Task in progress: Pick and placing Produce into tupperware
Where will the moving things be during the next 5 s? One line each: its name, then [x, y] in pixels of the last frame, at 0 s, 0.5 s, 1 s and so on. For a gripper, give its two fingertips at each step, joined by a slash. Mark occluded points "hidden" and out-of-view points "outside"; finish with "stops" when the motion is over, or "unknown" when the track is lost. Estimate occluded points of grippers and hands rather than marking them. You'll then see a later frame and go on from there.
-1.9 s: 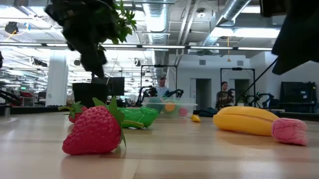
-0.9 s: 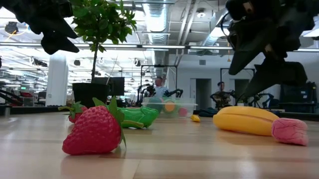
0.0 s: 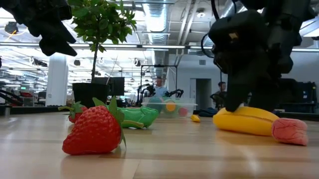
large yellow toy banana: [247, 121] [247, 121] [248, 121] [250, 121] [245, 120] [240, 119] [235, 117] [231, 112] [216, 86] [189, 33] [179, 24]
robot's right gripper: [231, 109]/[247, 124] [228, 122]/[244, 134] [230, 124]/[244, 131] [233, 126]/[243, 131] [231, 125]/[242, 131] [227, 124]/[238, 130] [215, 116]/[225, 122] [214, 114]/[224, 121] [197, 85]/[206, 95] [175, 23]/[181, 36] [171, 18]/[175, 28]

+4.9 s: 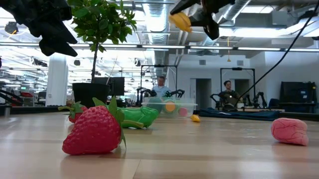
large yellow toy banana: [180, 21] [175, 35] [176, 37] [182, 52] [180, 65] [178, 84] [180, 90] [184, 100] [185, 107] stops
robot's left gripper: [77, 55]/[76, 44] [78, 53]/[77, 42] [79, 53]/[78, 42] [79, 54]/[79, 43] [80, 54]/[81, 43] [81, 53]/[81, 42] [81, 53]/[83, 43] [82, 53]/[83, 43] [84, 50]/[85, 39] [83, 65]/[79, 54] [91, 94]/[87, 86]
robot's right gripper: [172, 15]/[176, 25] [168, 28]/[171, 36] [169, 30]/[172, 38] [174, 46]/[178, 52] [175, 58]/[179, 64] [167, 80]/[172, 85] [171, 86]/[177, 91] [170, 84]/[178, 91] [187, 61]/[193, 70] [222, 37]/[222, 51] [256, 41]/[253, 56]

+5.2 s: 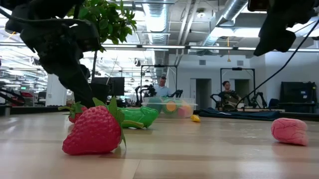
red toy strawberry: [78, 113] [79, 113] [79, 113] [90, 105] [118, 86] [146, 66] [163, 68] [176, 89] [172, 91] stops
robot's left gripper: [93, 99]/[88, 92] [87, 120]/[81, 117] [88, 122]/[84, 121] [89, 122]/[86, 121] [116, 101]/[115, 98] [151, 70]/[154, 68] [166, 69]/[171, 67] [177, 88]/[183, 86] [171, 92]/[177, 92] [174, 91]/[181, 90] [174, 92]/[181, 91]
robot's right gripper: [260, 39]/[255, 54] [259, 38]/[256, 54] [258, 38]/[255, 54] [257, 39]/[254, 54] [257, 39]/[254, 54] [258, 39]/[254, 54] [258, 39]/[254, 54] [255, 38]/[253, 54] [252, 39]/[251, 54] stops

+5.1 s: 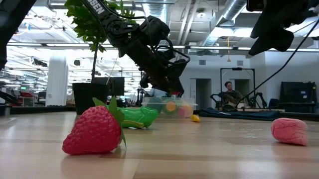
small yellow toy banana: [195, 118] [195, 118] [195, 118] [195, 118] [195, 118] [195, 118] [195, 118] [196, 118] [197, 116] [200, 100] [197, 70]
robot's left gripper: [175, 92]/[182, 91] [175, 92]/[183, 91] [185, 87]/[187, 80] [165, 71]/[165, 66] [121, 50]/[118, 43] [83, 45]/[82, 37] [82, 46]/[81, 38] [82, 46]/[82, 39] [83, 46]/[83, 38] stops
robot's right gripper: [252, 39]/[251, 54] [252, 39]/[250, 54] [248, 43]/[248, 55] [240, 47]/[242, 58] [226, 77]/[235, 84] [199, 105]/[214, 110] [186, 117]/[202, 120] [191, 119]/[203, 121] [197, 120]/[201, 121] [202, 107]/[203, 107] [198, 62]/[198, 62]

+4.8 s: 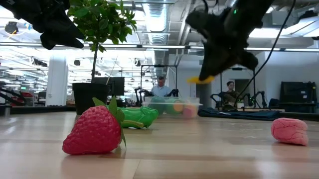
small yellow toy banana: [201, 80] [190, 56] [188, 63] [186, 70] [182, 81] [179, 94] [185, 102] stops
robot's left gripper: [83, 46]/[84, 38] [84, 46]/[85, 38] [85, 44]/[88, 36] [86, 43]/[89, 37] [86, 43]/[90, 36] [86, 43]/[90, 36] [90, 44]/[91, 35] [106, 64]/[103, 57] [126, 79]/[119, 76] [145, 97]/[138, 96] [131, 114]/[119, 113]
robot's right gripper: [202, 82]/[202, 82] [192, 58]/[192, 58] [186, 65]/[186, 65] [186, 73]/[187, 73] [177, 86]/[177, 86] [173, 89]/[176, 91] [182, 68]/[186, 71] [225, 40]/[224, 45] [277, 46]/[273, 52] [297, 46]/[291, 52] [295, 48]/[289, 53]

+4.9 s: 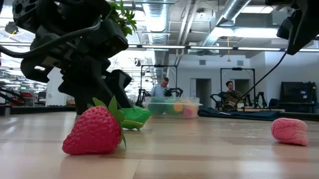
green toy pea pod: [125, 118] [124, 118] [124, 118] [124, 117] [124, 117] [125, 117] [134, 110] [142, 105] [157, 84] [164, 75] [163, 78]
robot's left gripper: [132, 112]/[120, 111] [124, 121]/[111, 121] [123, 122]/[111, 123] [122, 121]/[113, 122] [122, 122]/[111, 123] [122, 122]/[113, 122] [124, 120]/[117, 121] [140, 109]/[137, 108] [158, 89]/[159, 86] [166, 75]/[171, 71] [157, 86]/[163, 83]
robot's right gripper: [297, 48]/[291, 53] [290, 48]/[285, 53] [283, 51]/[278, 55] [282, 51]/[278, 55] [282, 51]/[278, 55] [282, 51]/[278, 55] [282, 51]/[278, 55] [282, 51]/[278, 55] [287, 51]/[282, 55] [280, 52]/[276, 56] [270, 51]/[268, 54]

